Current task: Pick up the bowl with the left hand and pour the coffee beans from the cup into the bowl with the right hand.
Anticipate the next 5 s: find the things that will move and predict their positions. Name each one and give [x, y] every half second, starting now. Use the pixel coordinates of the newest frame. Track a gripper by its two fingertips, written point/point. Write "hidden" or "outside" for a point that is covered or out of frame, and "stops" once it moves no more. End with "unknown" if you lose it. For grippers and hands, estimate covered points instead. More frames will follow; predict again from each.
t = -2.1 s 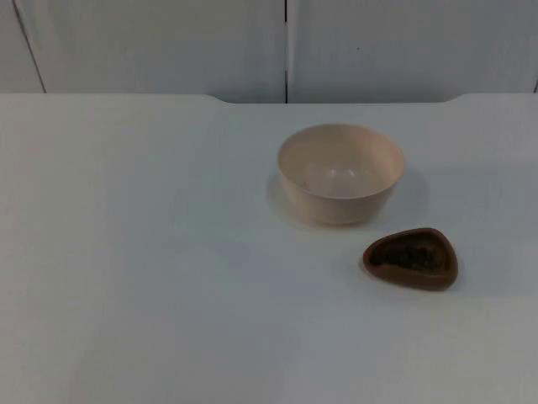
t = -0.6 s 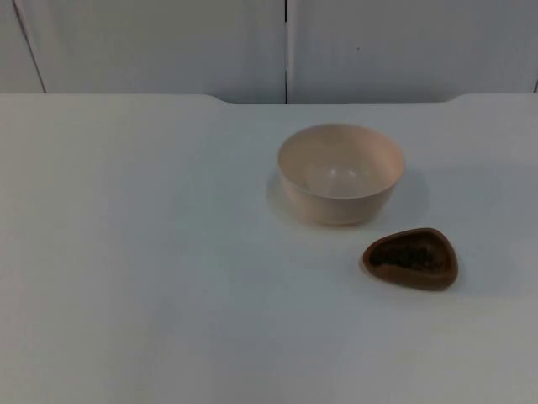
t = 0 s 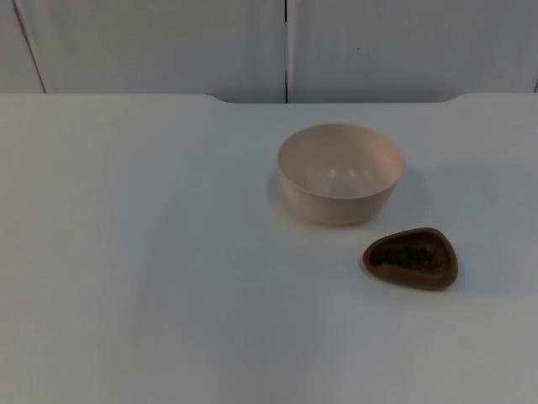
beige bowl: [340, 173] [340, 173] [340, 173] [340, 173] [340, 173] [340, 173] [340, 173] [339, 173] [338, 173] [334, 153] [315, 127]
robot's left gripper: outside outside [5, 37]/[91, 25] [119, 109]/[195, 100] [187, 123]/[255, 106] [218, 140]/[280, 121] [228, 175]/[288, 158] [241, 190]/[300, 175] [262, 183]/[292, 174] [282, 170]/[282, 170] [258, 127]/[259, 127]

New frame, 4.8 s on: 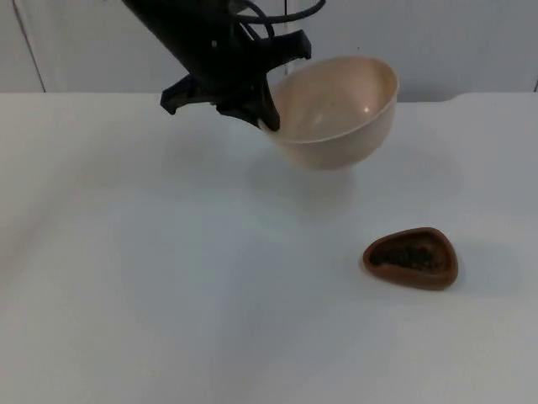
beige bowl: [330, 114] [284, 154] [263, 219] [266, 270] [266, 274] [266, 276] [268, 273] [269, 270] [272, 264] [274, 260] [275, 258]
robot's left gripper: [275, 127]/[276, 126] [228, 143]/[229, 143] [172, 198]/[173, 198] [203, 247]/[204, 247] [200, 245]/[201, 245] [201, 241]/[202, 242] [202, 239]/[203, 240] [203, 238]/[204, 238] [205, 233]/[207, 233] [206, 231]/[208, 231] [208, 229]/[209, 229]
robot's right gripper: outside outside outside outside outside outside outside outside [478, 193]/outside [455, 224]/[532, 224] [432, 230]/[500, 228]

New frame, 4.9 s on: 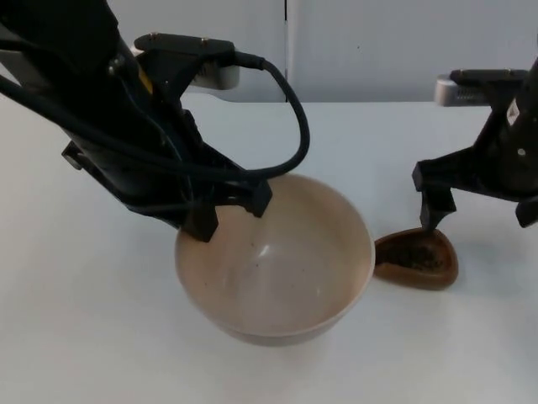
beige bowl: [275, 258] [276, 256] [276, 255] [277, 255] [275, 255] [286, 247] [295, 238] [286, 230] [293, 242] stops
brown triangular cup: [414, 259] [414, 259] [418, 257] [420, 253] [450, 206] [488, 173] [518, 151] [504, 150] [442, 103] [398, 94] [399, 74]
coffee beans: [406, 258] [406, 258] [407, 256] [405, 254] [429, 211] [465, 179] [495, 157] [477, 156] [410, 112] [372, 104] [373, 88]
robot's left gripper: [207, 231]/[208, 231] [208, 229]/[209, 229] [208, 228]/[210, 228] [209, 227]/[210, 228] [208, 227]/[209, 227] [213, 229]/[214, 229] [226, 224]/[227, 224] [209, 221]/[210, 221] [219, 228]/[221, 228] stops
robot's right gripper: [436, 225]/[507, 223] [423, 260]/[484, 257] [436, 260]/[465, 259] [445, 254]/[456, 253] [479, 204]/[490, 203] [523, 156]/[535, 155] outside outside [476, 88]/[490, 86] [423, 68]/[437, 61] [421, 40]/[433, 30]

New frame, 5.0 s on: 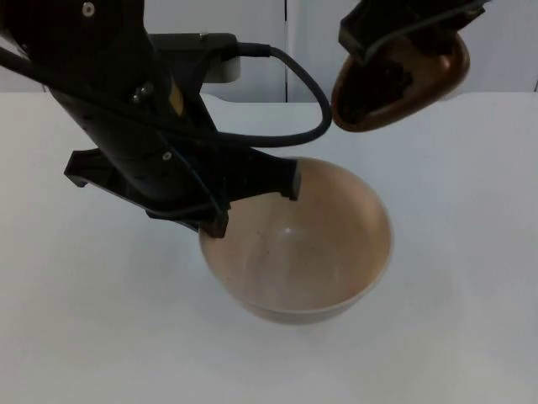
brown triangular cup: [399, 74] [398, 66] [378, 49] [359, 31] [349, 10] [341, 0] [343, 0] [341, 0] [347, 0] [370, 9] [393, 93]
coffee beans: [373, 88] [372, 83] [354, 78] [329, 117] [286, 291] [292, 293] [291, 294] [291, 294] [291, 293] [291, 293] [282, 301]
robot's right gripper: [421, 40]/[433, 30] [417, 29]/[428, 18] [380, 27]/[388, 11] outside outside outside outside outside outside outside [405, 51]/[415, 38]

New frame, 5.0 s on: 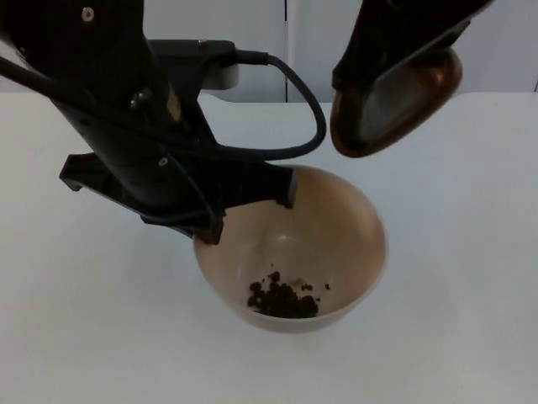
beige bowl: [290, 247] [283, 251] [276, 255] [279, 252] [288, 252] [229, 209] [190, 218] [191, 251] stops
brown triangular cup: [393, 93] [389, 101] [385, 110] [399, 99] [404, 95] [479, 74] [485, 146] [465, 210] [461, 237] [460, 253] [460, 258]
coffee beans: [282, 301] [274, 304] [266, 307] [270, 305] [281, 306] [230, 256] [194, 261] [194, 290] stops
robot's left gripper: [215, 233]/[216, 234] [202, 237]/[203, 238] [202, 236]/[203, 236] [203, 236]/[204, 236] [212, 235]/[213, 235] [160, 207]/[161, 207] [127, 220]/[128, 220] [132, 255]/[133, 255] [133, 251]/[134, 251] [133, 250]/[134, 250] [107, 252]/[160, 249]
robot's right gripper: [405, 51]/[415, 38] [399, 80]/[410, 72] [402, 89]/[412, 84] [419, 79]/[428, 76] [422, 78]/[430, 75] [501, 66]/[510, 65] [511, 142]/[521, 141] [489, 215]/[498, 214] [487, 246]/[496, 246] [487, 253]/[496, 253] [477, 255]/[502, 256]

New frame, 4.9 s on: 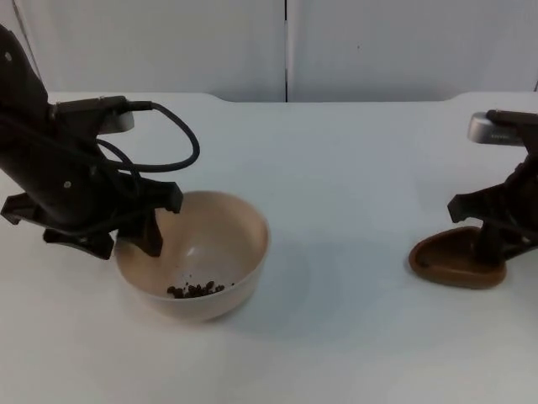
robot's left gripper: [114, 251]/[153, 249] [102, 219]/[163, 214] [83, 124]/[149, 117] outside outside outside outside stops
robot's right gripper: [483, 254]/[498, 254] [463, 237]/[516, 239] [490, 120]/outside outside outside stops

